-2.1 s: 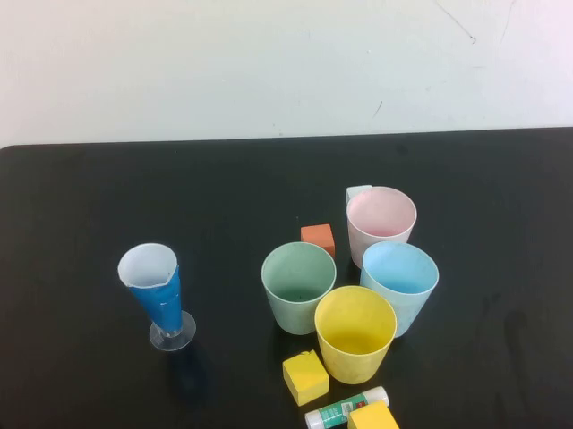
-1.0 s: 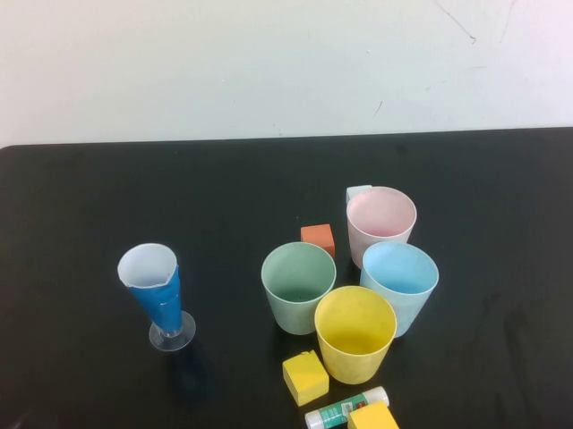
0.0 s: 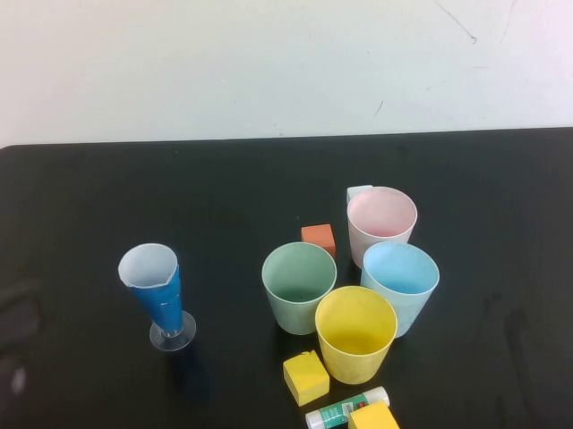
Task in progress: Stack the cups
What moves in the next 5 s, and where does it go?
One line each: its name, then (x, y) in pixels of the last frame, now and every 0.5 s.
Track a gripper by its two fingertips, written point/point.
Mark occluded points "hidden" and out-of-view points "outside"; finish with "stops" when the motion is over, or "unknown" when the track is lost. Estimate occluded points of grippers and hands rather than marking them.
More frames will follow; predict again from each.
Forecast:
green cup: (299, 288) (299, 288) (299, 288) (298, 253) (297, 218) (311, 194) (363, 222) (345, 284) (346, 313) (345, 326) (356, 329)
light blue cup: (398, 289) (398, 289) (398, 289) (398, 289) (398, 289) (398, 289) (398, 289) (398, 289) (398, 291) (399, 296) (406, 298)
robot's left gripper: (46, 299)/(46, 299) (145, 176)/(145, 176) (255, 218)/(256, 219) (254, 256)/(285, 273) (273, 282)/(274, 283) (282, 173)/(283, 173) (348, 207)/(349, 207) (324, 266)/(325, 267) (323, 287)/(339, 301) (280, 218)/(281, 220) (248, 247)/(248, 247)

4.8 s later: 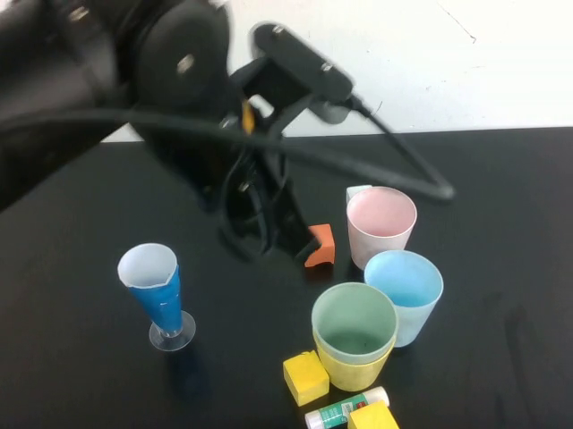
light blue cup: (403, 298) (410, 299) (410, 299) (410, 299) (410, 299) (410, 299) (410, 299) (410, 299) (412, 300) (398, 266) (384, 232)
pink cup: (381, 229) (381, 229) (381, 229) (381, 229) (384, 209) (432, 99) (463, 241) (435, 255) (415, 288) (404, 254) (393, 220)
robot's left gripper: (269, 220)/(269, 220) (199, 309)/(200, 310) (157, 356)/(157, 357) (153, 376)/(153, 376) (153, 375)/(154, 375) (154, 375)/(154, 376) (161, 363)/(161, 363) (168, 369)/(168, 369) stops
robot's right gripper: outside outside (477, 186)/(477, 186) (401, 197)/(427, 173) (380, 226)/(385, 222) (437, 89)/(439, 87) (464, 230)/(466, 228) (436, 244)/(438, 242) (413, 279)/(430, 262) (444, 258)/(448, 254) (395, 198)/(398, 192)

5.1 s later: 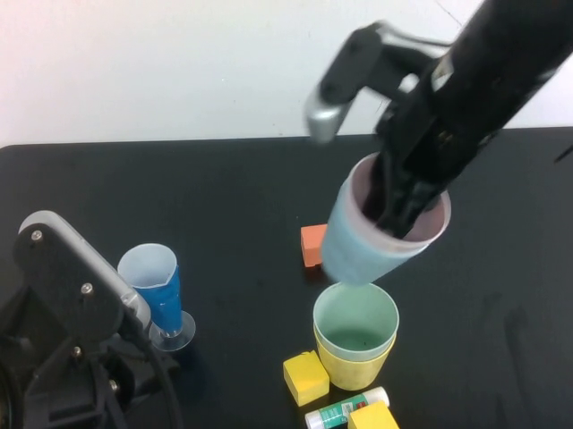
light blue cup: (381, 225) (363, 251) (358, 276) (356, 301) (357, 317) stops
pink cup: (391, 213) (371, 237) (363, 263) (358, 290) (358, 307) stops
robot's left gripper: (167, 370)/(167, 370) (167, 370)/(167, 370) (164, 365)/(164, 365) (166, 358)/(166, 358) (147, 340)/(147, 340) (35, 349)/(35, 349) (25, 373)/(25, 373) (24, 375)/(24, 375) stops
robot's right gripper: (373, 214)/(375, 208) (350, 252)/(352, 246) (365, 275)/(367, 269) (364, 288)/(372, 267) (409, 236)/(411, 230) (558, 295)/(558, 294) outside outside outside outside outside

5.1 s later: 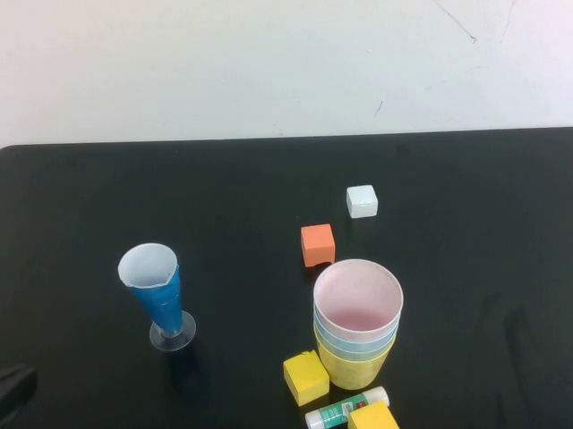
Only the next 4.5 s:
robot's left gripper: (21, 378)/(21, 378) (21, 378)/(21, 378) (21, 378)/(21, 378) (21, 378)/(21, 378) outside outside outside outside stops

